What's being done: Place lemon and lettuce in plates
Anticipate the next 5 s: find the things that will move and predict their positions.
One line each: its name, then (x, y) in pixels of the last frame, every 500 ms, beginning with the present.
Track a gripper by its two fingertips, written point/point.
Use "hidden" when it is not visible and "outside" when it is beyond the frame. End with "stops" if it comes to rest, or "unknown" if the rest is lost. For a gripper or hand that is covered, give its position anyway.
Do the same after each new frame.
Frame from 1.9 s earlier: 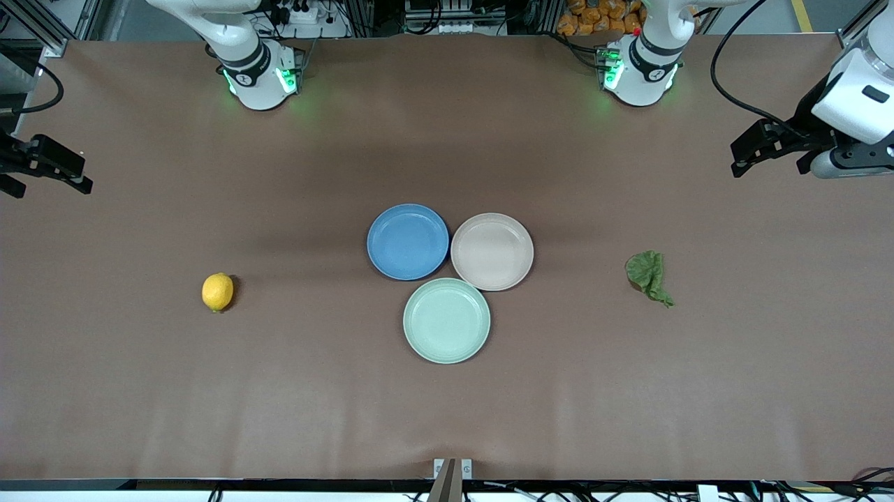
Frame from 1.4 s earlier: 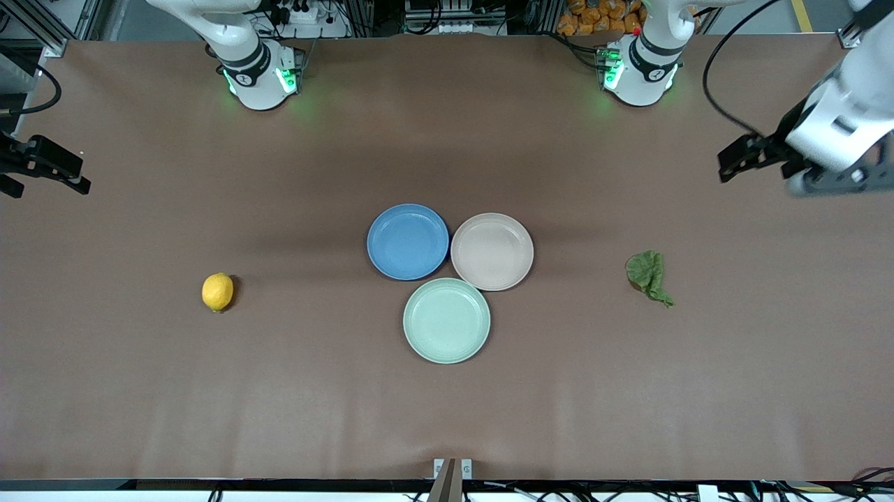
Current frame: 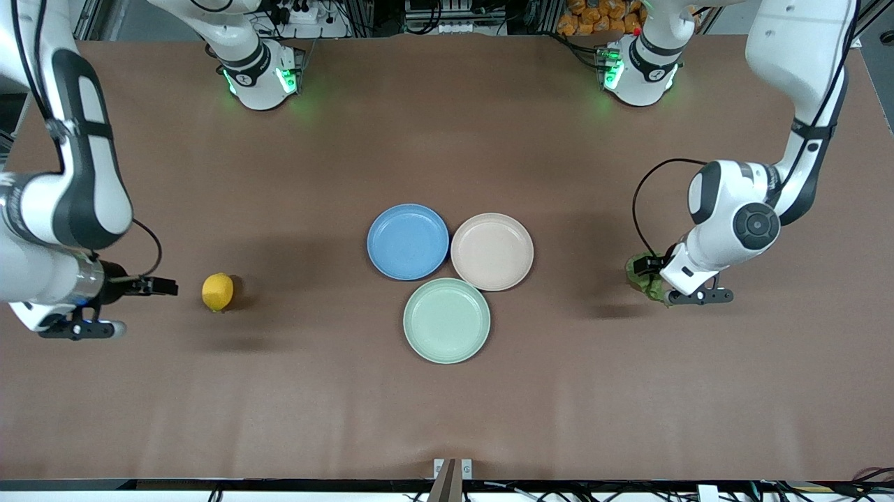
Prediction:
yellow lemon: (218, 291) (218, 291) (218, 291) (218, 291) (235, 283) (304, 268) (342, 262) (371, 258) (399, 253) (408, 252) (408, 252)
green lettuce leaf: (648, 276) (649, 275) (649, 274) (650, 273) (641, 261) (601, 248) (569, 248) (540, 250) (512, 253) (504, 255) (504, 255)
robot's left gripper: (639, 273)/(677, 272) (636, 278)/(665, 276) (644, 279)/(647, 279) (650, 278)/(652, 278) (644, 266)/(645, 266) (605, 256)/(606, 256) (558, 242)/(559, 242) (519, 246)/(520, 246) (507, 250)/(510, 248) (502, 267)/(530, 255) (541, 258)/(585, 244)
robot's right gripper: (134, 292)/(175, 291) (176, 297)/(213, 302) (193, 290)/(227, 297) (209, 290)/(230, 295) (225, 283)/(245, 289) (287, 269)/(309, 279) (358, 246)/(379, 258) (394, 241)/(413, 254) (398, 234)/(424, 253) (352, 253)/(383, 272) (273, 278)/(306, 296)

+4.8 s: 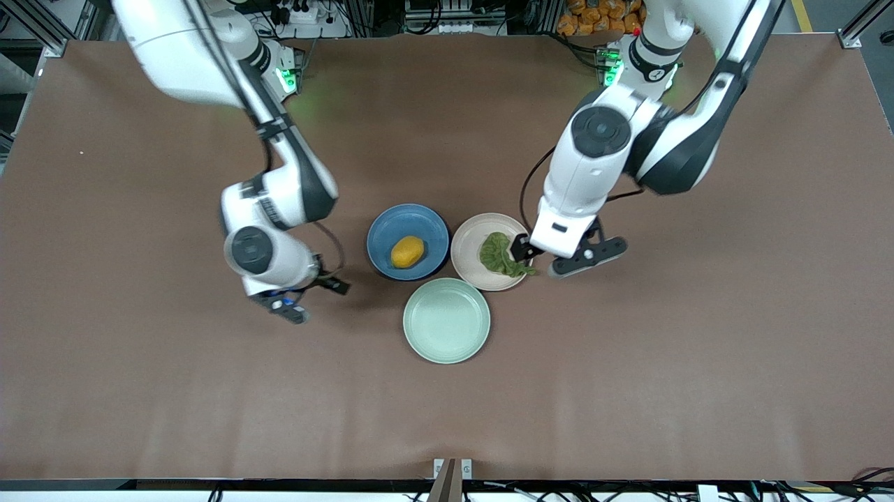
robot's left gripper: (524, 264)/(565, 249) (573, 254)/(623, 243) (663, 225)/(720, 219) (712, 199)/(772, 197) (741, 191)/(802, 189) (748, 191)/(810, 190) (739, 190)/(799, 190) (739, 184)/(799, 185) (749, 178)/(809, 178) stops
robot's right gripper: (307, 268)/(341, 285) (226, 287)/(259, 304) (174, 290)/(208, 301) (196, 270)/(232, 277) (198, 240)/(235, 245) (173, 230)/(213, 235) (128, 213)/(176, 215) (76, 190)/(132, 188) (33, 181)/(93, 178) (18, 163)/(79, 164) (16, 163)/(78, 163)

